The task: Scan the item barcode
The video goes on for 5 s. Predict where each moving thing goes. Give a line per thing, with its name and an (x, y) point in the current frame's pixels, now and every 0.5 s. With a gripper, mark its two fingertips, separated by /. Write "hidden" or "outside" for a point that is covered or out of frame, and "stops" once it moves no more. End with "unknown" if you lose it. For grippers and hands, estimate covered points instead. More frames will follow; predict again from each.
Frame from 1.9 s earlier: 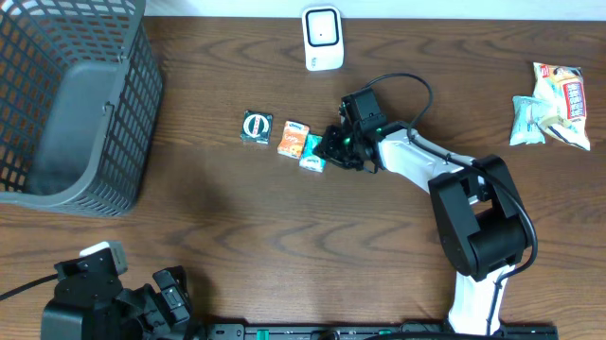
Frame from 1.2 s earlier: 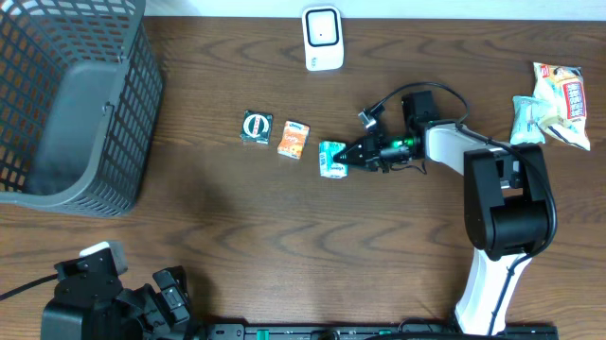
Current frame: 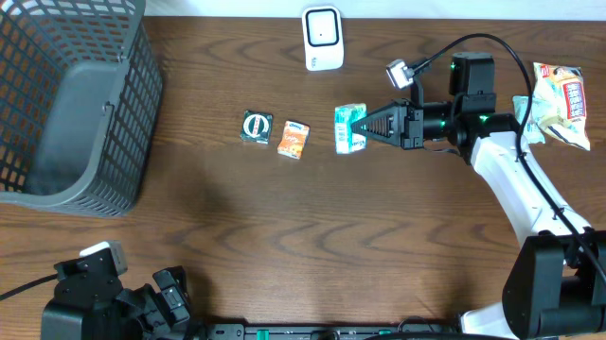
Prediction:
teal tissue pack: (350, 128) (350, 128) (350, 127) (344, 129) (338, 130) (338, 91) (339, 42) hidden hidden hidden hidden
robot's right gripper: (353, 126)/(353, 126) (353, 126)/(353, 126) (353, 126)/(353, 126) (349, 127)/(349, 127) (343, 129)/(343, 129) (345, 139)/(345, 139) (349, 51)/(349, 51) (336, 2)/(336, 2) (323, 20)/(323, 20) (342, 24)/(342, 24) (518, 57)/(518, 57)

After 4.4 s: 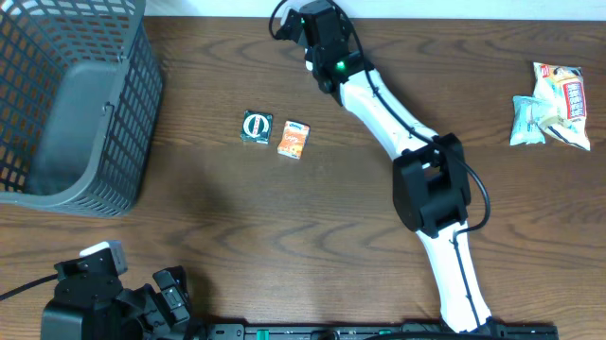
robot's right gripper: (331, 23)/(331, 23) (489, 44)/(489, 44) (548, 73)/(569, 72) (496, 77)/(518, 79) (359, 78)/(374, 77) (286, 129)/(299, 123) (307, 150)/(318, 144) (320, 126)/(330, 122) (273, 142)/(278, 141) (338, 154)/(342, 152) (323, 148)/(330, 145)

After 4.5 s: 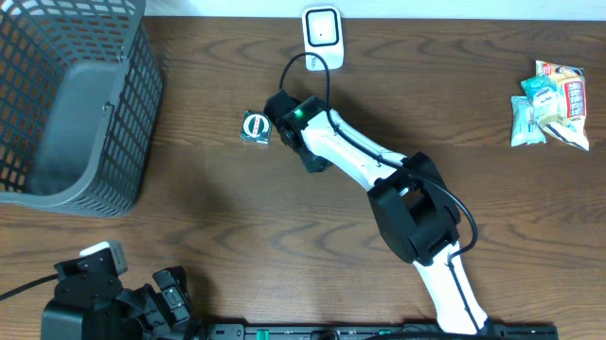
orange tissue pack: hidden hidden hidden (315, 127) (315, 124) (314, 121) (314, 121) (313, 121) (324, 121) (318, 103) (343, 100)
robot's right gripper: (338, 154)/(342, 152) (323, 148)/(330, 145) (334, 160)/(334, 160) (331, 116)/(334, 116) (312, 109)/(329, 107) (310, 108)/(329, 112) (307, 117)/(328, 122) (314, 121)/(316, 121) (321, 118)/(323, 119) (320, 100)/(320, 100) (347, 98)/(346, 98)

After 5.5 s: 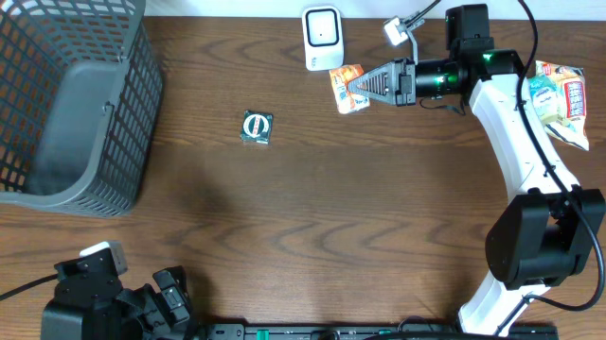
teal tissue pack: (541, 94) (541, 94) (541, 94) (541, 94) (540, 94) (538, 94) (538, 94) (537, 94) (536, 94) (535, 94) (508, 87)
orange tissue pack: (348, 89) (343, 91) (333, 86) (333, 47) hidden hidden hidden hidden hidden (560, 96) (556, 99)
robot's right gripper: (350, 85)/(350, 85) (343, 87)/(344, 87) (336, 89)/(338, 89) (339, 47)/(342, 46) (335, 5)/(336, 4) (324, 22)/(325, 20) (335, 20)/(336, 18) (469, 20)/(472, 19) (568, 60)/(570, 61) (566, 87)/(570, 87) (535, 61)/(575, 70)

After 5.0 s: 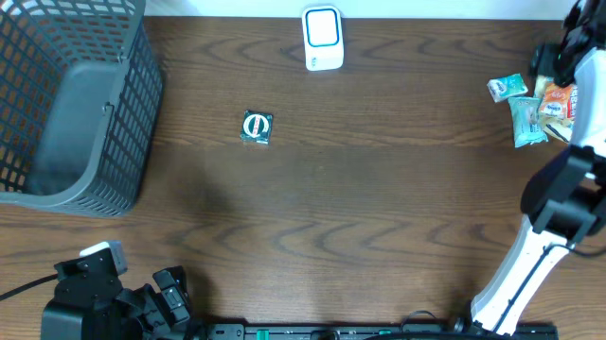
robot's right gripper: (535, 61)/(575, 70) (380, 21)/(404, 21) (248, 83)/(282, 74) (226, 114)/(255, 105) (248, 127)/(276, 113) (250, 143)/(271, 109) (257, 121)/(274, 86) (252, 136)/(264, 101) (256, 141)/(268, 107) (256, 146)/(267, 112) (256, 141)/(265, 123)

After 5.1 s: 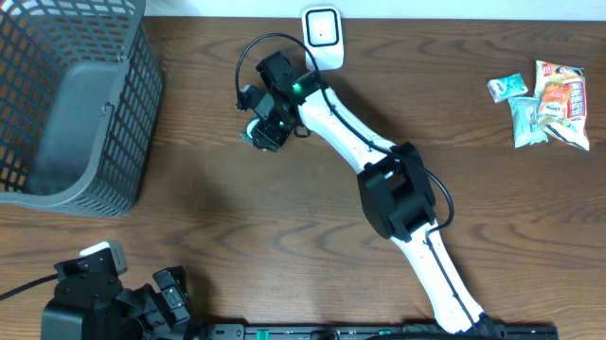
dark green square box with white circle: (258, 130) hidden hidden hidden hidden hidden hidden (286, 108) (323, 64) (331, 55) hidden
robot's right gripper: (257, 144)/(270, 128) (267, 180)/(292, 167) (260, 171)/(291, 152) (252, 166)/(281, 138) (260, 172)/(286, 150) (271, 180)/(290, 170) (265, 175)/(284, 168) (280, 108)/(293, 121) (326, 54)/(331, 77) (324, 44)/(328, 68) (322, 39)/(327, 61)

